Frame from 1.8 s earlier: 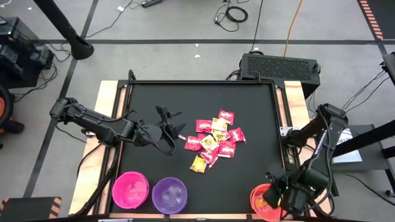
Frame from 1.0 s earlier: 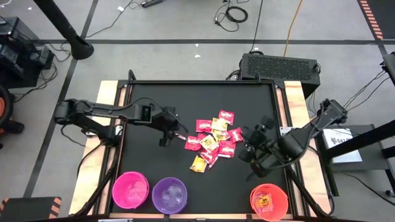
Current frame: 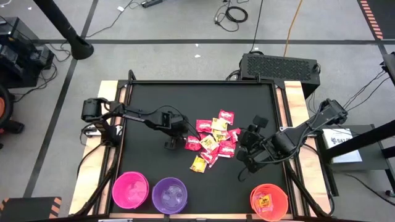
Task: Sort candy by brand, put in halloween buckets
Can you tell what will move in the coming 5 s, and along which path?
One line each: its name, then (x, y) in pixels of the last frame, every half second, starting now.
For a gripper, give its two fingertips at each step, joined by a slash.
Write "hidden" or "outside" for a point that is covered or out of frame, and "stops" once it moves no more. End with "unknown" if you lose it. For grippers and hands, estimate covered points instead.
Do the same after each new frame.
small pastel candy roll: hidden hidden hidden (186, 133) (186, 122) (184, 114) (182, 113) (182, 108) (182, 104) (182, 109) (177, 122)
left gripper: (183, 140)/(186, 133) (184, 139)/(185, 134) (184, 138)/(185, 135) (186, 136)/(186, 133) (185, 124)/(185, 122) (183, 118)/(183, 115) (182, 117)/(182, 113) (182, 111)/(181, 108) (183, 106)/(182, 103) (183, 113)/(182, 110) (176, 125)/(177, 123)

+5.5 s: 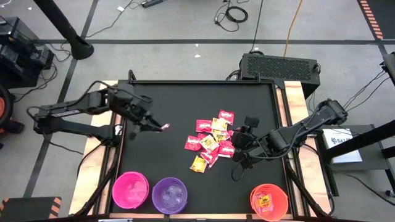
small pastel candy roll: (165, 127) (150, 137) (135, 147) (132, 161) (132, 177) (132, 190) (136, 188) stops
left gripper: (162, 130)/(163, 128) (147, 139)/(148, 137) (133, 149)/(133, 146) (130, 163)/(130, 160) (130, 179)/(130, 176) (132, 189)/(131, 185) (139, 176)/(136, 164) (154, 150)/(151, 137) (163, 134)/(157, 124) (166, 126)/(159, 117) (166, 126)/(160, 116)
right gripper: (231, 137)/(233, 129) (231, 137)/(233, 129) (231, 137)/(233, 129) (231, 137)/(233, 129) (231, 137)/(233, 129) (230, 137)/(233, 130) (227, 140)/(229, 133) (218, 137)/(219, 128) (211, 134)/(212, 125) (206, 131)/(207, 123) (204, 130)/(204, 122)

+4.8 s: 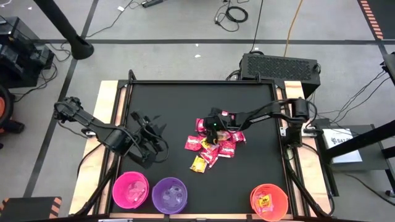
red candy packet: (204, 125) (204, 125) (203, 126) (203, 126) (203, 126) (204, 121) (205, 117) (206, 115) (205, 122) (204, 132) (203, 141)
left gripper: (166, 125)/(160, 115) (166, 127)/(160, 117) (166, 127)/(160, 118) (166, 128)/(160, 118) (166, 128)/(161, 119) (168, 129)/(163, 120) (169, 130)/(164, 120) (172, 127)/(167, 118) (177, 127)/(171, 118) (187, 136)/(183, 126) (199, 146)/(198, 136)
right gripper: (204, 131)/(204, 122) (204, 129)/(204, 122) (203, 128)/(204, 123) (203, 128)/(203, 124) (203, 127)/(203, 124) (205, 122)/(205, 119) (206, 117)/(206, 114) (208, 116)/(207, 113) (207, 123)/(206, 120) (206, 131)/(206, 129) (206, 139)/(206, 137)

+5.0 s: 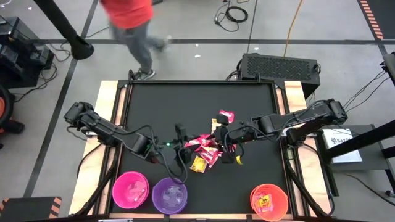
red candy packet: (203, 141) (202, 142) (199, 142) (191, 137) (180, 122) (174, 173) (172, 191) (172, 193) (173, 196) stops
left gripper: (199, 146)/(198, 136) (200, 145)/(199, 140) (198, 145)/(196, 142) (188, 141)/(187, 139) (175, 131)/(173, 129) (168, 173)/(168, 171) (169, 193)/(170, 191) (172, 173)/(171, 168) (175, 152)/(173, 145) (177, 136)/(175, 127) (177, 137)/(175, 128)
right gripper: (206, 139)/(206, 137) (206, 144)/(206, 137) (210, 145)/(210, 135) (218, 142)/(217, 132) (219, 139)/(219, 129) (220, 139)/(220, 129) (220, 139)/(220, 129) (214, 144)/(214, 135) (207, 150)/(209, 140) (202, 154)/(205, 145) (202, 154)/(204, 146)

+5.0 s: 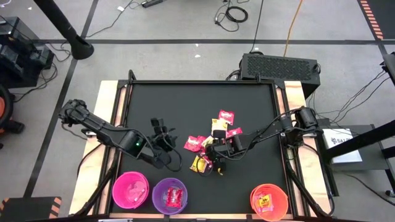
yellow candy packet: (210, 145) (211, 144) (211, 144) (209, 148) (208, 151) hidden hidden hidden (201, 149) (199, 138) (199, 141)
left gripper: (177, 137)/(175, 128) (179, 137)/(176, 128) (182, 139)/(180, 129) (191, 147)/(191, 138) (201, 156)/(202, 147) (201, 155)/(202, 148) (201, 154)/(202, 150) (201, 154)/(202, 151) (199, 151)/(199, 149) (196, 134)/(196, 132) (197, 136)/(196, 133)
right gripper: (202, 154)/(204, 146) (203, 154)/(205, 147) (203, 154)/(205, 148) (204, 155)/(205, 150) (204, 155)/(206, 151) (204, 155)/(206, 151) (204, 155)/(206, 151) (204, 155)/(206, 151) (210, 151)/(212, 142) (220, 152)/(223, 141) (220, 152)/(223, 141)

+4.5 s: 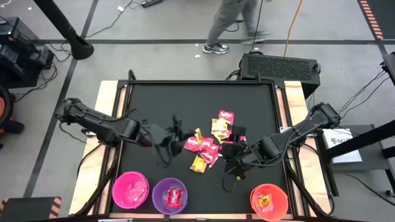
yellow candy packet: (199, 138) (199, 141) (199, 144) (199, 143) (199, 138) (199, 133) (199, 131) (199, 131) (199, 134) (202, 137) (217, 147)
left gripper: (196, 134)/(196, 132) (197, 136)/(196, 133) (197, 137)/(197, 135) (197, 136)/(196, 134) (196, 132)/(195, 130) (195, 128)/(194, 126) (195, 127)/(194, 124) (195, 127)/(194, 124) (194, 132)/(194, 130) (194, 138)/(194, 134) (185, 145)/(187, 132)
right gripper: (220, 152)/(223, 141) (220, 152)/(223, 141) (220, 152)/(223, 142) (217, 152)/(220, 141) (210, 151)/(212, 139) (203, 151)/(205, 137) (201, 148)/(202, 136) (201, 145)/(202, 135) (201, 142)/(203, 137) (204, 141)/(206, 139) (218, 154)/(220, 152)

